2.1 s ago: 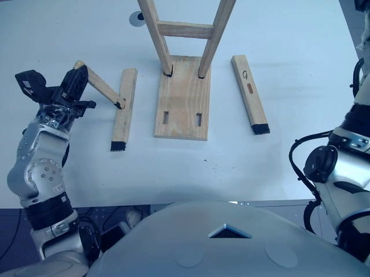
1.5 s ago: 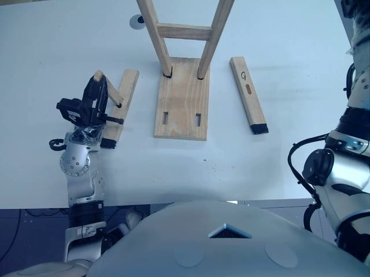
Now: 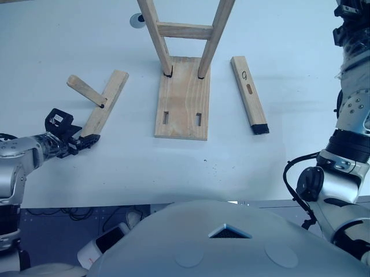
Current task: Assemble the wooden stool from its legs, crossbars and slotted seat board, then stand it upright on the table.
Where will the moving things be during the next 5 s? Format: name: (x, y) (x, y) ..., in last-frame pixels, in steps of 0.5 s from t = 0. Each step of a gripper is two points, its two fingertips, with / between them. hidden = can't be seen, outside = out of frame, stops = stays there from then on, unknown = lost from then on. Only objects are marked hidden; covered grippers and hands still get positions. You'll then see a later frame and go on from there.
wooden seat board with two legs: (183, 74) (183, 74) (183, 74) (183, 74) (183, 74) (183, 74) (183, 74) (183, 74) (172, 74) (161, 74) (165, 73)
wooden leg with crossbar: (99, 104) (79, 48) (141, 8) (197, 10) (207, 17) (218, 25) (220, 44) (220, 68) (216, 85) (214, 87) (219, 75)
left gripper: (99, 136)/(94, 140) (88, 69)/(82, 73) (151, 28)/(139, 24) (196, 35)/(182, 24) (194, 44)/(182, 31) (192, 52)/(182, 37) (165, 44)/(157, 34) (133, 32)/(125, 29) (125, 48)/(111, 49) (130, 87)/(116, 92) (133, 114)/(131, 120)
right gripper: outside outside outside outside outside outside outside (224, 68)/(231, 47) (225, 85)/(227, 65) (228, 95)/(225, 74) (234, 81)/(229, 60)

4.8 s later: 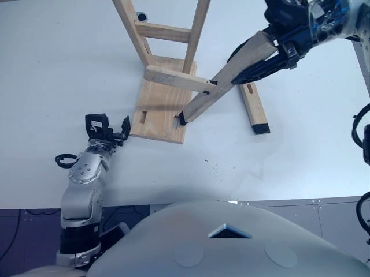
wooden seat board with two legs: (163, 74) (169, 72) (176, 69) (181, 65) (182, 62) (182, 63) (179, 65) (176, 67) (176, 68) stops
wooden leg with crossbar: (217, 77) (223, 71) (229, 68) (233, 65) (237, 60) (237, 61) (231, 64) (225, 67) (222, 75) (221, 87) (221, 87)
left gripper: (128, 115)/(127, 122) (140, 112)/(138, 118) (150, 107)/(148, 113) (154, 101)/(153, 107) (155, 96)/(154, 103) (153, 94)/(152, 101) (152, 89)/(151, 96) (150, 85)/(150, 92) (145, 86)/(145, 93) (138, 89)/(138, 96) (121, 90)/(121, 97)
right gripper: (231, 83)/(227, 62) (237, 79)/(233, 58) (242, 76)/(240, 54) (247, 73)/(245, 47) (251, 68)/(250, 42) (252, 68)/(249, 42) (246, 70)/(242, 42) (240, 72)/(235, 42) outside outside outside

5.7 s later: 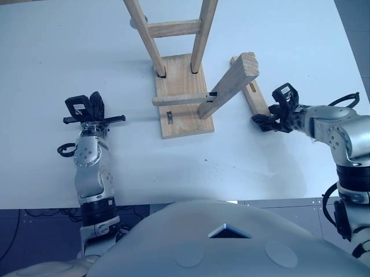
wooden leg marked 9: (252, 93) (305, 7) (227, 12) (231, 20) (217, 17) (203, 14) (189, 12) (109, 23) (101, 60) (104, 76) (104, 87)
left gripper: (97, 91)/(97, 98) (49, 0)/(45, 0) outside outside outside outside outside (20, 0)/(14, 0) (74, 33)/(70, 32) (92, 62)/(87, 52) (98, 87)/(92, 68)
right gripper: (251, 118)/(266, 109) (294, 21)/(312, 16) (215, 1)/(223, 0) (207, 0)/(217, 0) (205, 13)/(212, 1) (203, 27)/(206, 3) (201, 40)/(201, 4) (226, 82)/(219, 48) (225, 84)/(221, 60) (223, 84)/(220, 62) (222, 87)/(220, 64)

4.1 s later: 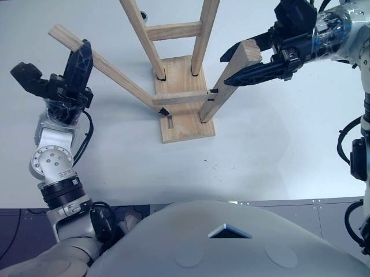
wooden seat board with two legs: (179, 73) (179, 73) (179, 74) (179, 74) (184, 73) (184, 73) (189, 71) (199, 68) (210, 66) stops
wooden leg with crossbar: (223, 81) (222, 83) (222, 85) (222, 86) (223, 87) (222, 88) (226, 86) (204, 85) (175, 84) (167, 81) (158, 75)
wooden leg marked 9: (104, 68) (104, 78) (104, 89) (108, 92) (123, 98) (134, 92) (147, 89) (143, 68) (135, 43) (133, 36) (130, 32)
left gripper: (87, 42)/(84, 40) (93, 67)/(88, 56) (99, 92)/(93, 72) (108, 102)/(104, 76) (125, 108)/(121, 83) (138, 104)/(136, 79) (154, 100)/(153, 77) (136, 61)/(132, 48) (108, 13)/(102, 12) (149, 61)/(139, 56) (178, 101)/(165, 92)
right gripper: (224, 82)/(220, 60) (223, 85)/(220, 62) (222, 87)/(220, 64) (222, 89)/(220, 66) (224, 90)/(222, 67) (221, 90)/(220, 68) (222, 90)/(223, 68) outside outside outside (328, 2)/(330, 0)

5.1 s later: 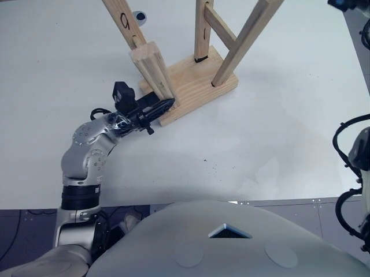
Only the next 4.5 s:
wooden seat board with two legs: (210, 62) (208, 77) (216, 84) (203, 86) (191, 88) (192, 60) (193, 31) (195, 15) (197, 18) (199, 20)
wooden leg with crossbar: (153, 73) (119, 65) (134, 55) (136, 47) (139, 39) (136, 39) (133, 38) (132, 37) (134, 36) (136, 35)
wooden leg marked 9: (128, 31) (125, 46) (153, 59) (153, 68) (153, 78) (149, 55) (145, 31) (145, 17) (150, 15) (155, 13)
left gripper: (175, 99)/(162, 91) (154, 106)/(142, 98) (153, 92)/(144, 85) (130, 100)/(121, 91) (107, 108)/(98, 96) (105, 66)/(97, 59) (102, 25)/(96, 22) (102, 8)/(97, 10) (103, 30)/(99, 34) (104, 51)/(102, 58)
right gripper: (328, 2)/(330, 0) (245, 91)/(239, 77) (229, 109)/(232, 104) (231, 117)/(234, 107) (232, 126)/(235, 109) (241, 77)/(244, 70) (249, 29)/(252, 32) (258, 4)/(260, 13) (268, 15)/(268, 23) (278, 26)/(276, 34)

